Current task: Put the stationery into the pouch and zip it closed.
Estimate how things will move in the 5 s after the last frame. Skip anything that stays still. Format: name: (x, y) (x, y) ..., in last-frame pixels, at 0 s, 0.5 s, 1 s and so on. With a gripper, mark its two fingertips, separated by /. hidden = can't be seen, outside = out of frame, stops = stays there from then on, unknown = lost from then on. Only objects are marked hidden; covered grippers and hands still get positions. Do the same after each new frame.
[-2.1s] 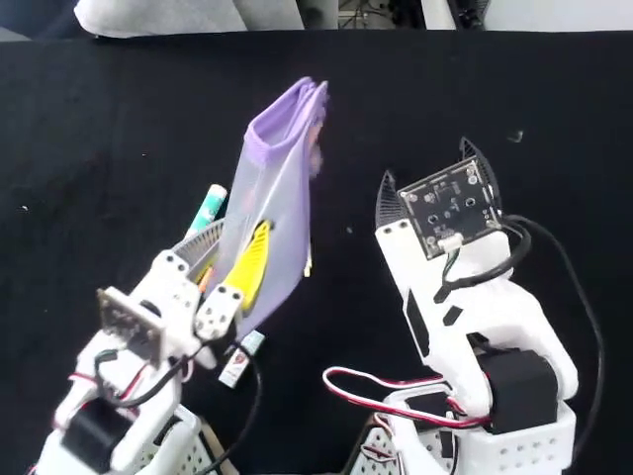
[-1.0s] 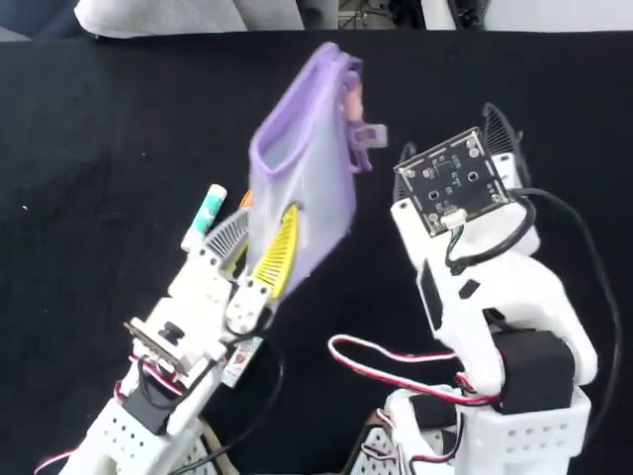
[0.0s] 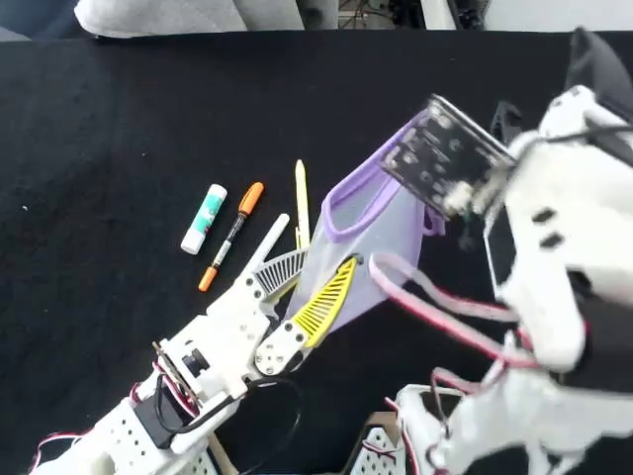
purple mesh pouch: (364, 228) (364, 229) (364, 225) (351, 219) (280, 195) (235, 170) (208, 145) (215, 131) (246, 125) (277, 118) (272, 147)
left gripper: (351, 253)/(359, 256) (351, 253)/(359, 256) (351, 254)/(359, 257) (337, 246)/(345, 248) (264, 202)/(273, 203) (218, 164)/(227, 165) (189, 131)/(198, 130) (193, 110)/(202, 110) (219, 97)/(227, 98) (244, 83)/(252, 86) (245, 125)/(254, 127)
right gripper: (502, 102)/(579, 29) (482, 102)/(548, 17) (455, 94)/(517, 21) (461, 83)/(572, 57) outside outside (416, 122)/(506, 123) (453, 112)/(532, 110) (513, 95)/(573, 88) (574, 79)/(615, 66) (561, 73)/(613, 73)

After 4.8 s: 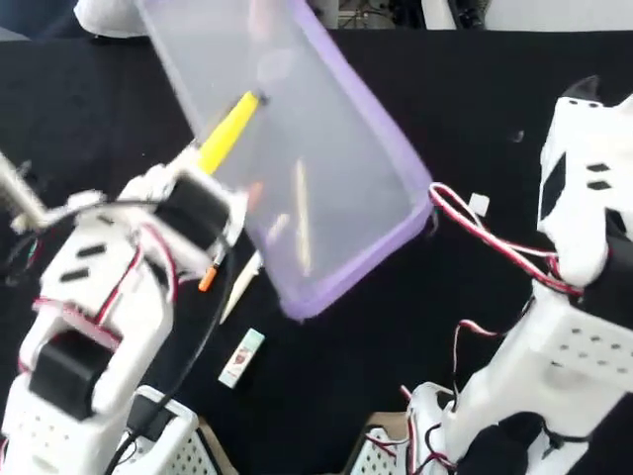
purple mesh pouch: (285, 127) (252, 178) (142, 132) (173, 120) (235, 121) (302, 162) (328, 190) (313, 173) (309, 172) (306, 171) (319, 155)
left gripper: (250, 92)/(258, 95) (238, 175)/(247, 176) (136, 152)/(144, 151) (171, 159)/(181, 158) (230, 177)/(240, 179) (281, 206)/(288, 211) (297, 218)/(301, 223) (275, 200)/(281, 205) (275, 199)/(281, 204) (275, 199)/(282, 204) (276, 201)/(301, 209)
right gripper: (595, 76)/(631, 71) (508, 69)/(584, 76) (432, 89)/(506, 85) (393, 68)/(473, 63) (363, 48)/(451, 35) (368, 58)/(459, 39) (371, 75)/(460, 58) (365, 86)/(445, 80) (359, 93)/(412, 89) (353, 99)/(380, 98) (345, 96)/(359, 97)

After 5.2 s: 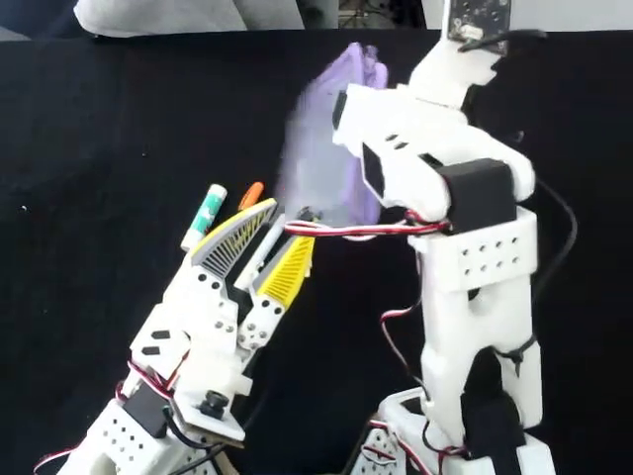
purple mesh pouch: (329, 143) (306, 158) (303, 153) (301, 148) (295, 145) (283, 148) (278, 152) (299, 167) (320, 182) (325, 193) (325, 204)
left gripper: (277, 202)/(314, 213) (278, 202)/(315, 213) (284, 203)/(322, 222) (289, 205)/(329, 230) (286, 202)/(322, 228) (268, 193)/(293, 209) (257, 187)/(273, 196) (275, 199)/(287, 207) (293, 211)/(302, 218) (307, 220)/(314, 226) (320, 227)/(325, 234)
right gripper: (341, 92)/(353, 94) (318, 93)/(331, 95) (315, 90)/(328, 92) (312, 86)/(324, 88) (307, 86)/(320, 88) (300, 92)/(313, 93) (302, 97)/(314, 97) (337, 101)/(347, 96) (372, 105)/(379, 95) (378, 135)/(384, 125) (378, 171)/(381, 162)

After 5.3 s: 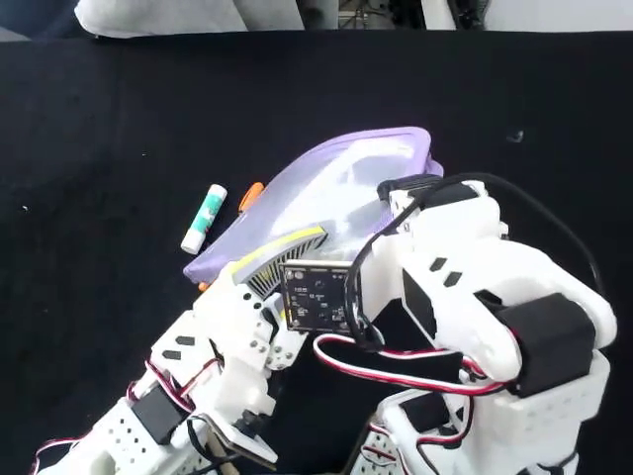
purple mesh pouch: (325, 210) (336, 205) (345, 198) (362, 168) (362, 162) (345, 180) (328, 198) (324, 204) stops
left gripper: (327, 232)/(331, 238) (302, 225)/(340, 253) (272, 200)/(312, 222) (237, 176)/(264, 183) (214, 180)/(248, 183) (204, 195)/(247, 197) (194, 211)/(246, 210) (198, 190)/(252, 187) (210, 174)/(261, 172) (227, 178)/(269, 180) (244, 181)/(278, 189)
right gripper: (378, 193)/(380, 184) (369, 191)/(372, 182) (364, 180)/(370, 174) (381, 152)/(389, 149) (380, 151)/(388, 148) (358, 172)/(364, 168) (336, 193)/(341, 188) (331, 200)/(336, 195) stops

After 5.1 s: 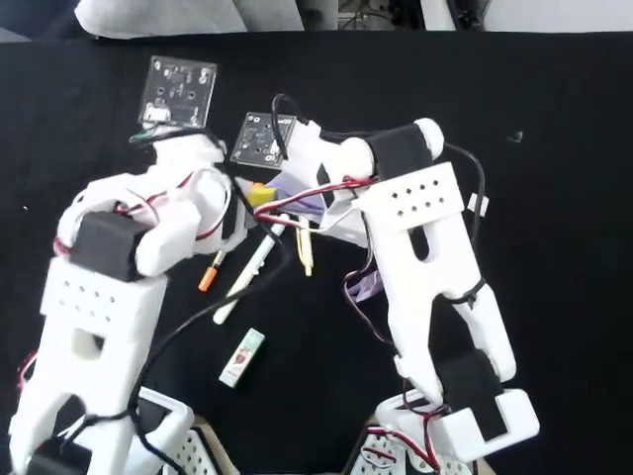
purple mesh pouch: (323, 205) (321, 204) (318, 201) (313, 195) (310, 196) (314, 201) (311, 198) (321, 189) (338, 177) (355, 164) (363, 162)
yellow pen: (303, 218) (304, 218) (304, 216) (299, 208) (303, 211) (306, 213) (301, 214) (303, 216) (311, 218) (318, 219) (319, 220)
left gripper: (247, 182)/(280, 191) (262, 188)/(286, 196) (262, 190)/(275, 195) (251, 190)/(261, 194) (247, 192)/(255, 195) (247, 192)/(255, 195) (237, 193)/(266, 199) (208, 197)/(249, 202) (167, 203)/(213, 203) (127, 209)/(177, 205) (144, 205)/(189, 203)
right gripper: (331, 201)/(336, 196) (329, 201)/(334, 196) (329, 200)/(334, 195) (339, 199)/(344, 194) (347, 203)/(352, 198) (352, 211)/(357, 206) (349, 208)/(354, 203) (363, 197)/(368, 192) (387, 181)/(392, 176) (411, 165)/(416, 161) (422, 162)/(428, 157)

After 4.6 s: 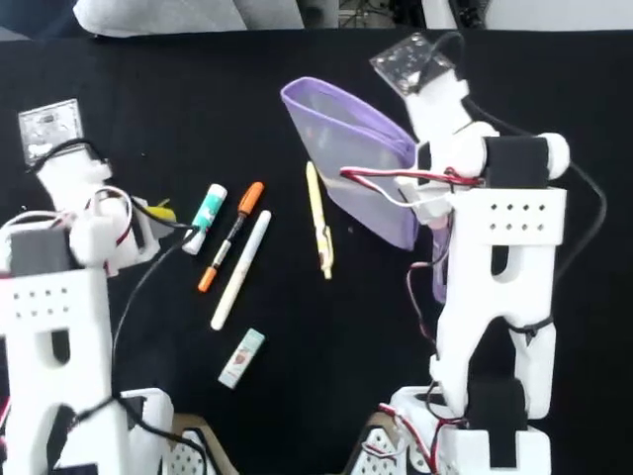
purple mesh pouch: (358, 161) (364, 162) (370, 162) stops
green and white glue stick: (204, 219) (204, 219) (204, 219) (203, 216) (192, 196) (182, 128) (226, 74) (301, 59) (339, 95) (274, 85) (245, 129)
left gripper: (119, 210)/(170, 205) (150, 204)/(194, 202) (182, 197)/(218, 199) (206, 189)/(229, 193) (199, 162)/(218, 166) (180, 84)/(200, 82) (219, 29)/(242, 24) (293, 20)/(321, 16) (336, 48)/(368, 47) (267, 35)/(300, 34) (235, 75)/(273, 77)
right gripper: (415, 162)/(421, 157) (424, 162)/(430, 157) (432, 162)/(438, 157) stops

